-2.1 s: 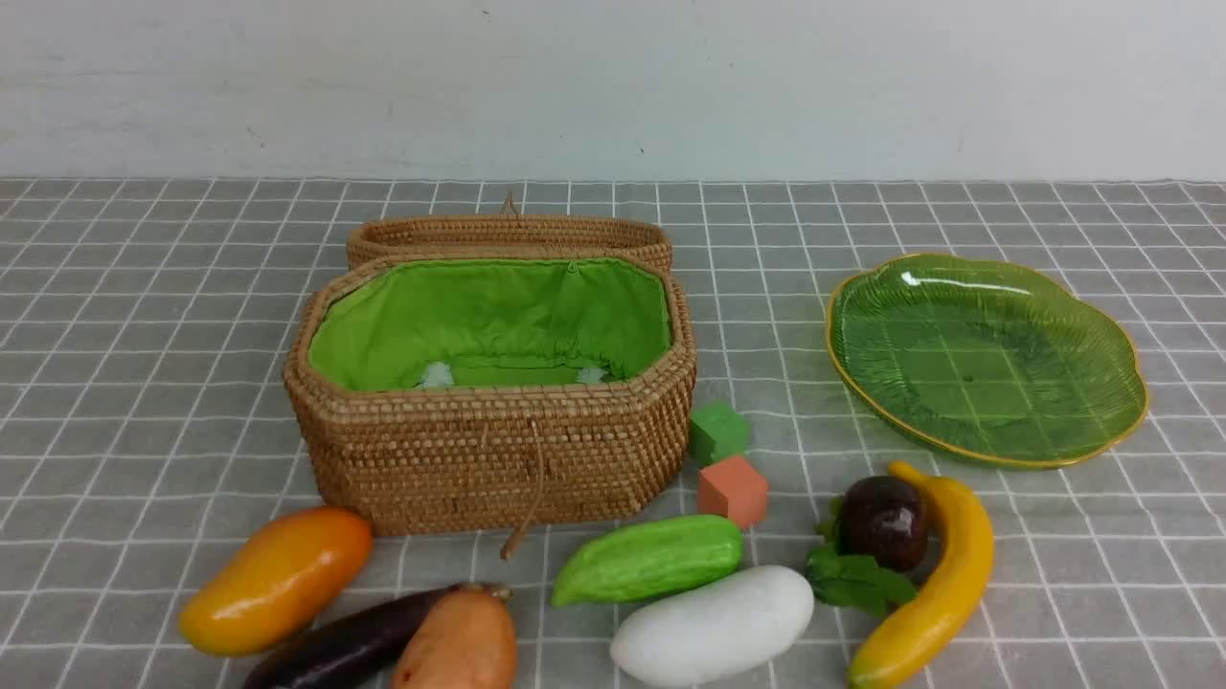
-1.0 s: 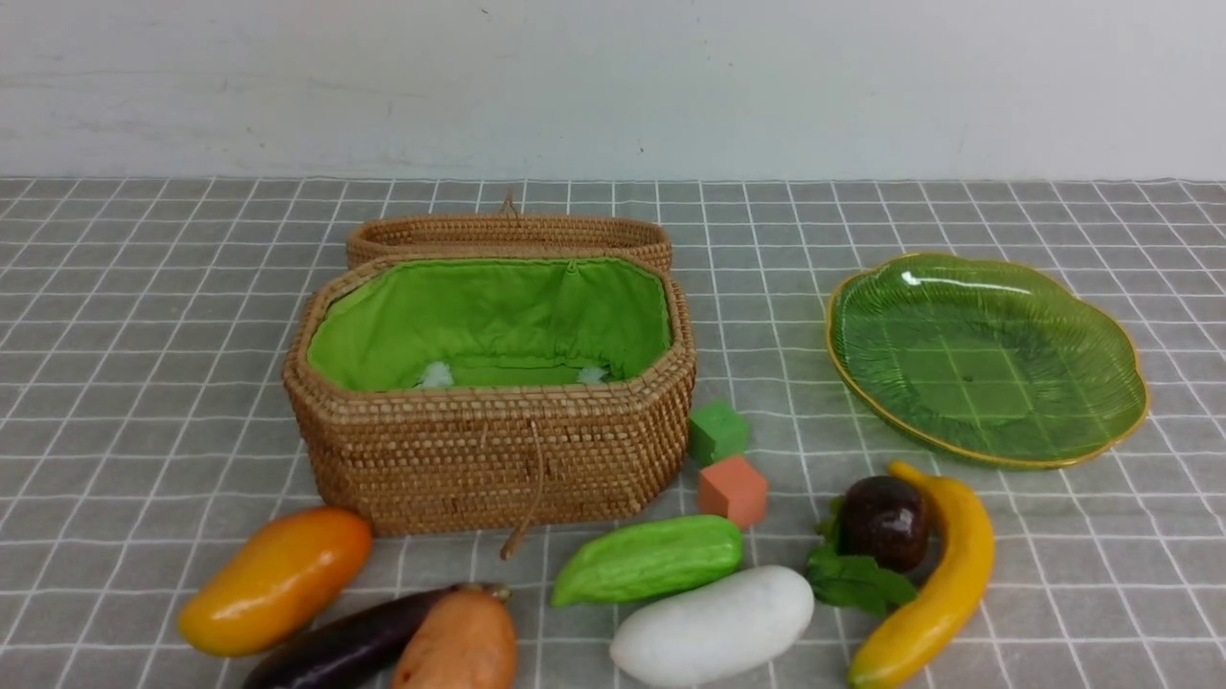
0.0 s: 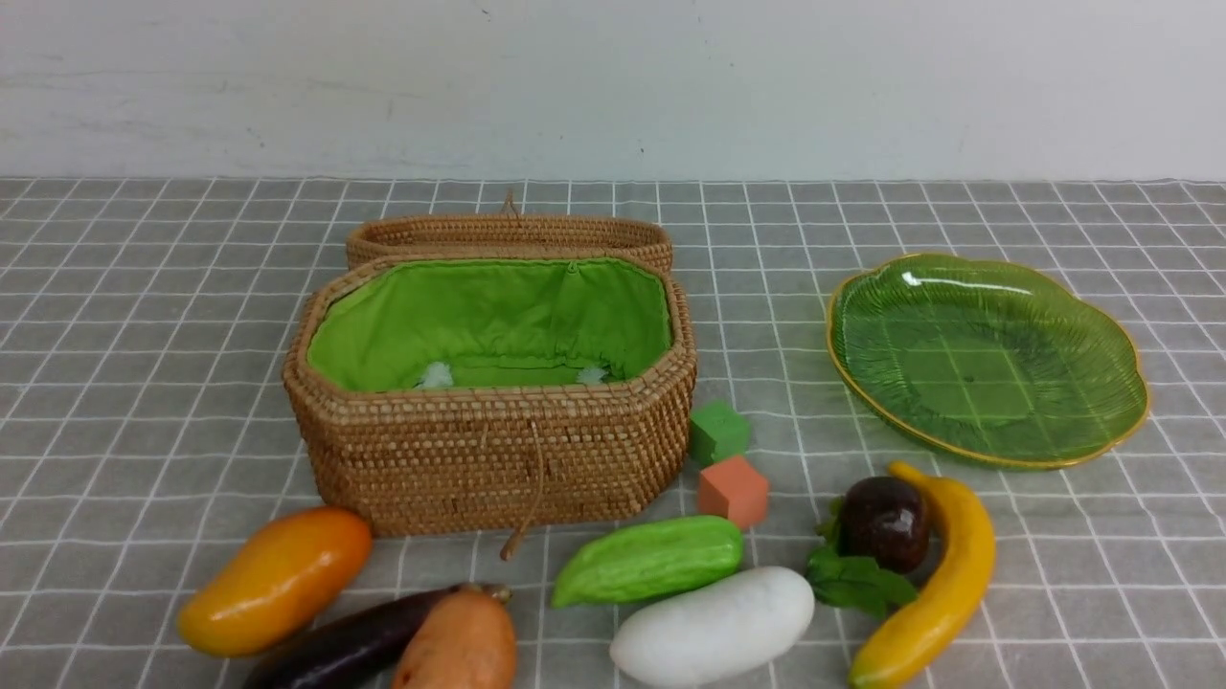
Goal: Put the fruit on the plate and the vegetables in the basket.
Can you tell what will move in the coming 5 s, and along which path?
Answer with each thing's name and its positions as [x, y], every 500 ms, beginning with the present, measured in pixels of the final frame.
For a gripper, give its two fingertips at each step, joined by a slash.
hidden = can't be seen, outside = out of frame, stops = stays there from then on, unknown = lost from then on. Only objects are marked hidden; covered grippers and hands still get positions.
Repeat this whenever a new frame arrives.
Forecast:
orange mango: [278, 580] [278, 580] [278, 580] [278, 580] [263, 552] [226, 482] [190, 411] [482, 366] [775, 320] [979, 306] [1052, 341]
robot's left gripper: outside outside outside [118, 521]/[178, 534] [212, 535]/[310, 574] [228, 554]/[310, 587] [126, 397]/[236, 416] [490, 107]/[585, 118] [878, 189]/[964, 196] [927, 290]/[1007, 284] [914, 284]/[1007, 300]

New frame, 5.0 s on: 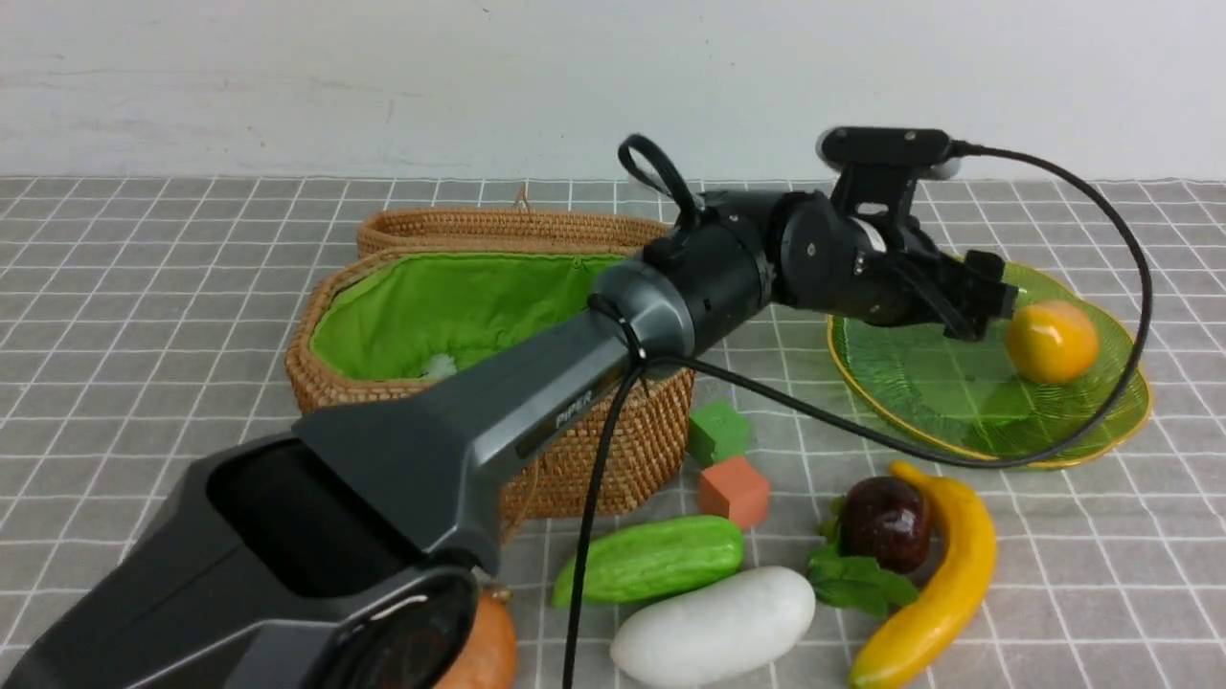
orange mango: [1052, 341] [1075, 364] stops
brown potato: [458, 647] [458, 647] [458, 647] [458, 647] [449, 499] [452, 289] [479, 306] hidden hidden [454, 369] [454, 369]
purple eggplant: hidden [368, 641] [368, 641] [368, 641] [368, 641] [368, 641] [368, 641] [368, 641] [368, 641] [374, 641] [325, 603]
robot's left gripper: [914, 284]/[1007, 300] [672, 66]/[768, 116] [378, 548]/[480, 591] [438, 653]/[530, 678] [414, 574]/[507, 606] [412, 182]/[510, 197] [444, 248]/[547, 247] [388, 255]/[486, 266] [325, 494]/[405, 560] [345, 619]/outside [305, 612]/[348, 659]

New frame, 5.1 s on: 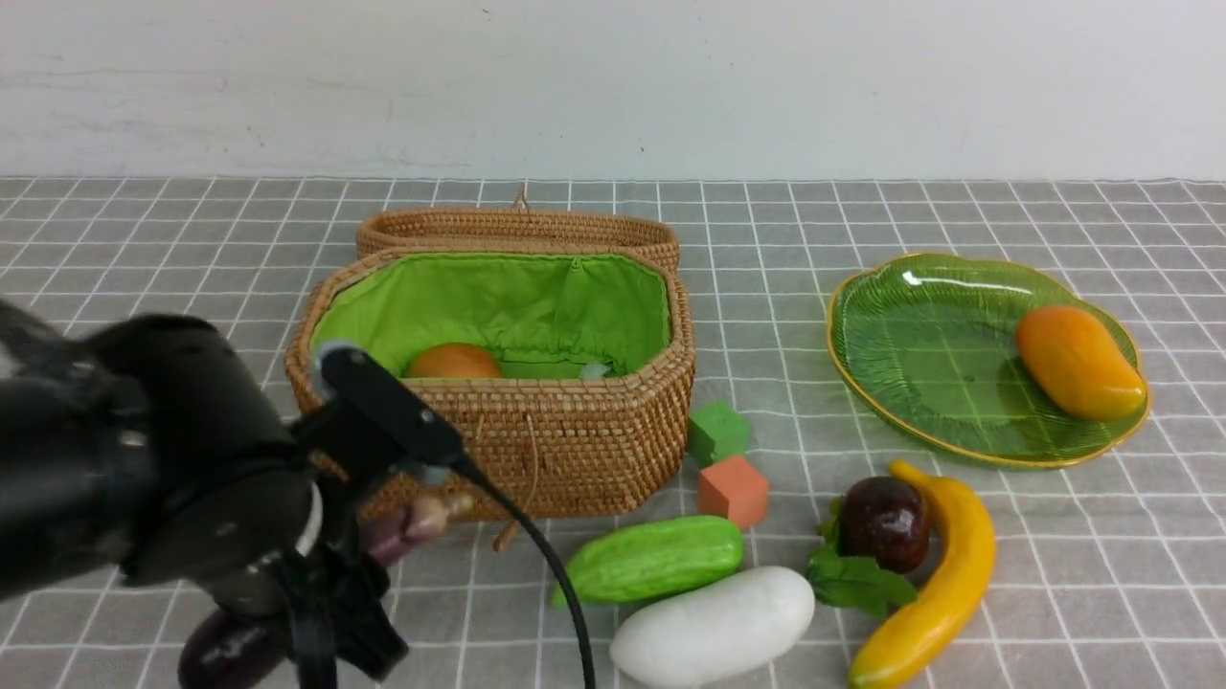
purple eggplant: [312, 593] [567, 134] [591, 240] [582, 297] [596, 338] stops
robot's left gripper: [293, 571]/[340, 617] [534, 151]/[598, 186] [578, 255]/[628, 259] [540, 265]/[612, 272] [87, 189]/[134, 201] [15, 578]/[15, 578] [71, 612]/[71, 612] [70, 612]/[70, 612] [59, 600]/[59, 600] [51, 564]/[52, 564] outside

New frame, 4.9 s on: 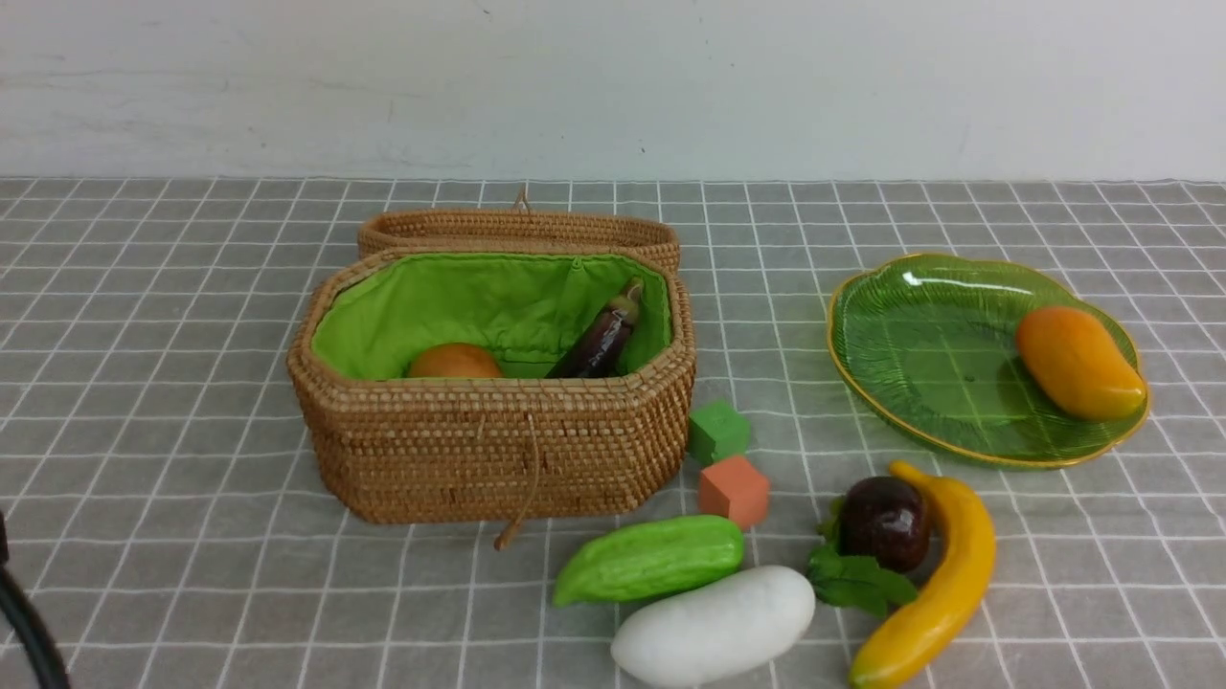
robot's right gripper: outside outside outside outside outside outside [1035, 520]/[1104, 544] [927, 507]/[1015, 531] [864, 468]/[951, 479] [847, 508]/[939, 521] [843, 519]/[917, 530]

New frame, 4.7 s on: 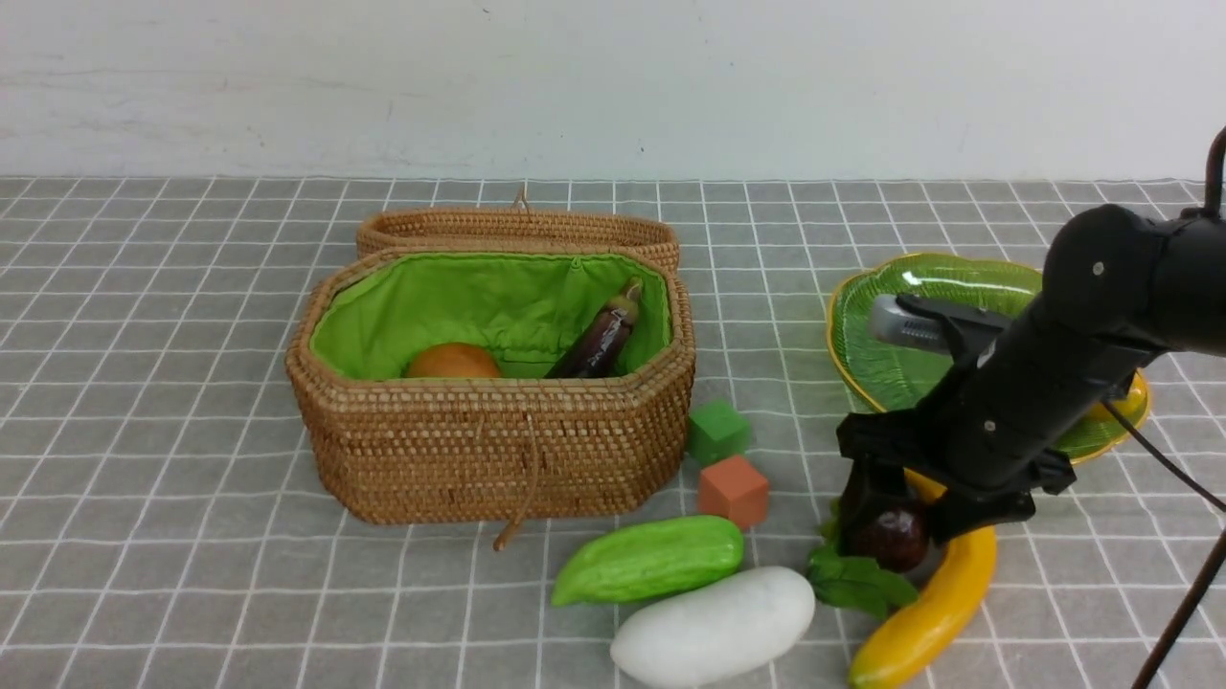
dark purple mangosteen: [883, 522] [891, 501] [952, 413] [988, 361] [988, 363] [987, 365] [987, 366] [987, 366] [987, 366] hidden hidden
yellow banana: [943, 578] [943, 578] [943, 578] [941, 562] [938, 523] [934, 483] [927, 306] [931, 333] [912, 341] hidden hidden
robot's right gripper: [848, 518]/[925, 529] [844, 493]/[919, 505] [953, 325]/[1022, 356] [952, 344]/[1031, 383] [921, 450]/[1003, 481] [925, 560]/[969, 575] [921, 222]/[964, 229] [917, 307]/[959, 308] [935, 245]/[1018, 243] [862, 539]/[864, 450] [754, 675]/[727, 580]

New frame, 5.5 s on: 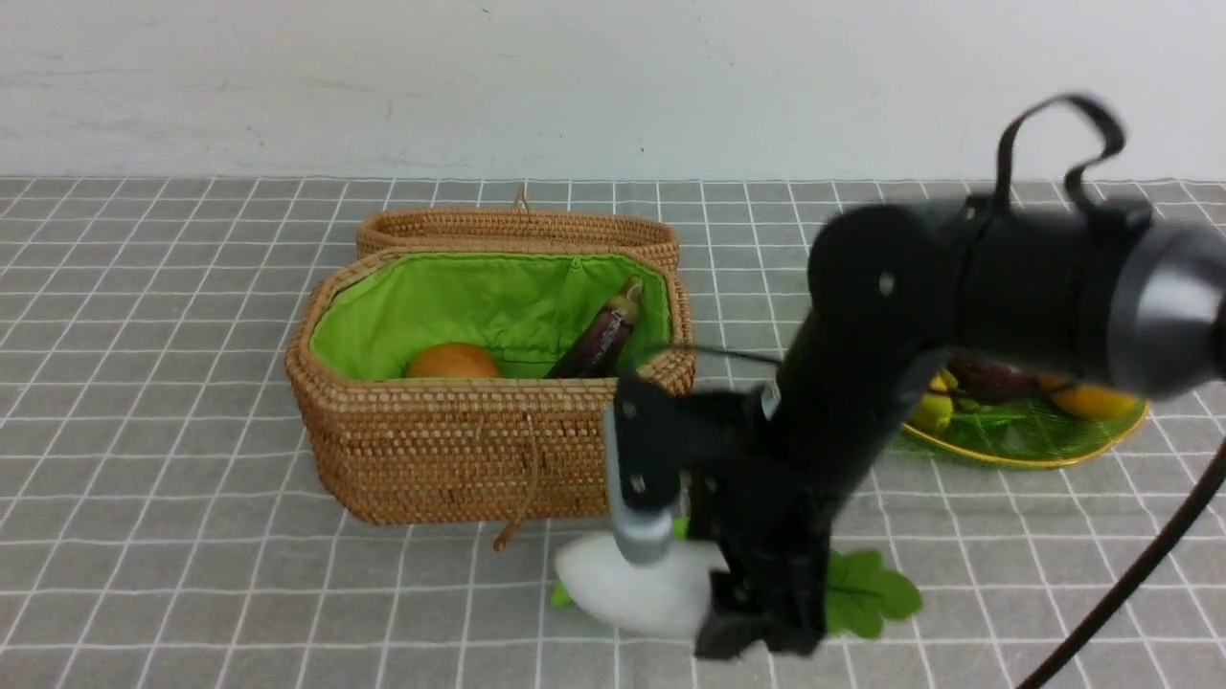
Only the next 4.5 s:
white radish with leaves: [703, 588] [536, 224] [526, 272] [519, 329] stops
green cucumber: [649, 561] [649, 561] [649, 561] [649, 561] [636, 546] [552, 431] [440, 238] [437, 381] stops
robot's right gripper: [715, 657]/[698, 572] [501, 240]/[540, 181] [494, 339]/[538, 261] [642, 451]/[650, 373] [661, 614]/[664, 537] [547, 441]/[557, 375] [449, 291]/[484, 238] [491, 342]/[530, 271] [850, 316]/[850, 316] [891, 335]/[891, 335]

